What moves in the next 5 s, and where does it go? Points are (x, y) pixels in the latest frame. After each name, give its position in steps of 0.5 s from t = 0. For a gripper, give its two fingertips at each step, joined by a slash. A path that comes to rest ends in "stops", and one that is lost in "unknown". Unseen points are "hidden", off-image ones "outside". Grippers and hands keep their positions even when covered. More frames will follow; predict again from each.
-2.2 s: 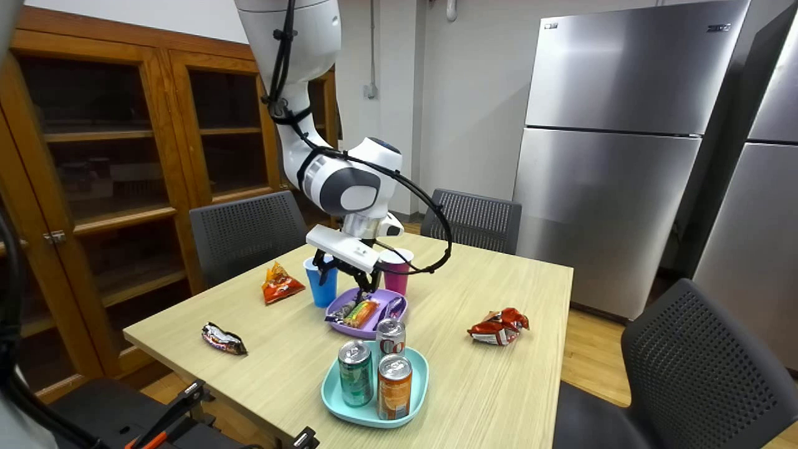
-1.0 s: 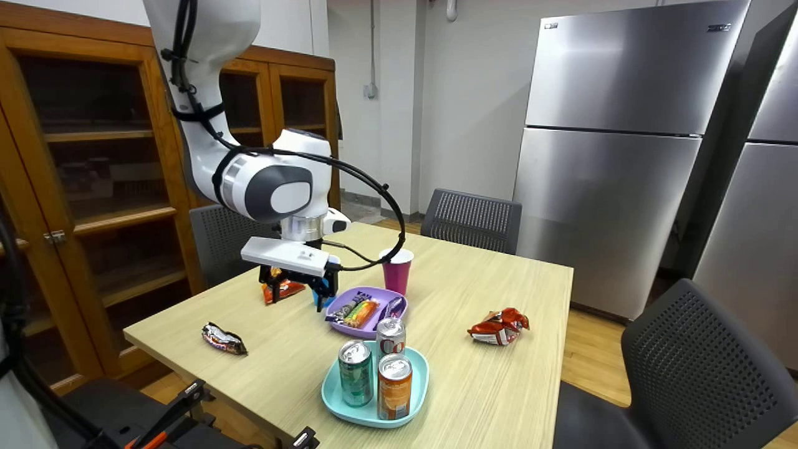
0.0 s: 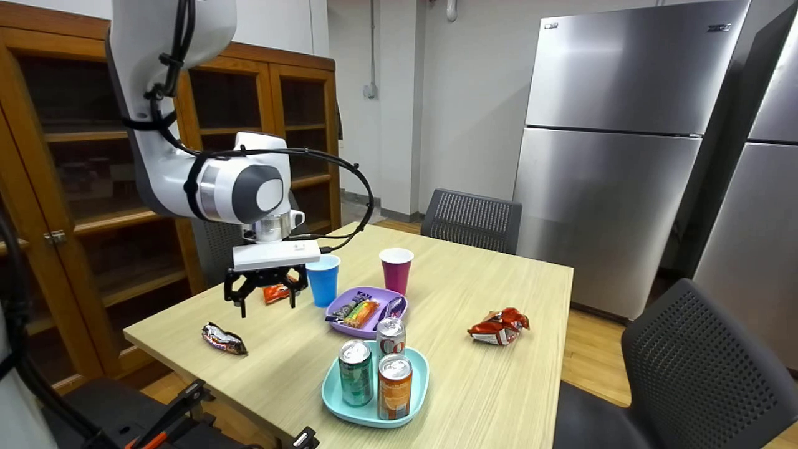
brown candy bar: (224, 339) (224, 339) (224, 339) (224, 339) (224, 339) (224, 339) (224, 339) (227, 338) (232, 336) (244, 324) (270, 313)
gripper: (290, 305)/(246, 315) (280, 305)/(236, 316) (280, 305)/(236, 317) (267, 304)/(227, 321) (260, 303)/(223, 322) (253, 313)/(219, 334) (249, 323)/(216, 345) (247, 327)/(222, 345) (242, 334)/(233, 341) (253, 326)/(244, 331) (278, 314)/(269, 318)

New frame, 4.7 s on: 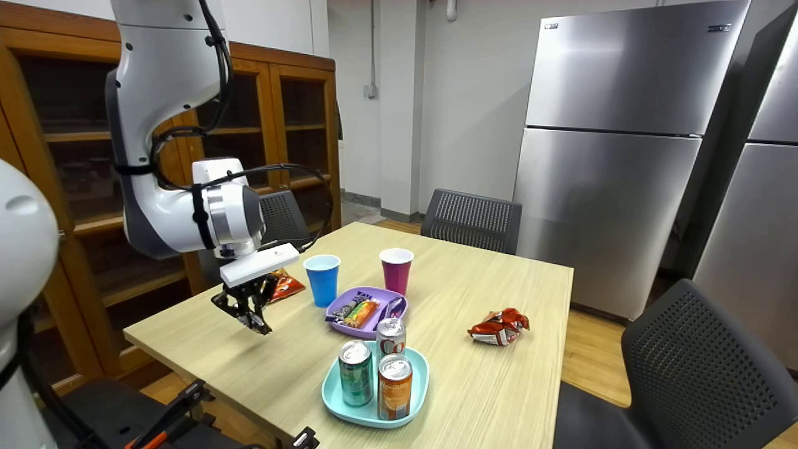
brown candy bar: (249, 319) (280, 310) (311, 300) (340, 291) (352, 293) (365, 296) (373, 301) (377, 308) stops
gripper: (259, 320)/(251, 325) (288, 313)/(279, 316) (321, 305)/(312, 307) (346, 294)/(338, 295) (361, 296)/(353, 295) (371, 305)/(363, 303) (377, 308)/(369, 306) (386, 303)/(359, 298) (383, 291)/(348, 285) (377, 296)/(339, 291) (364, 305)/(322, 301)

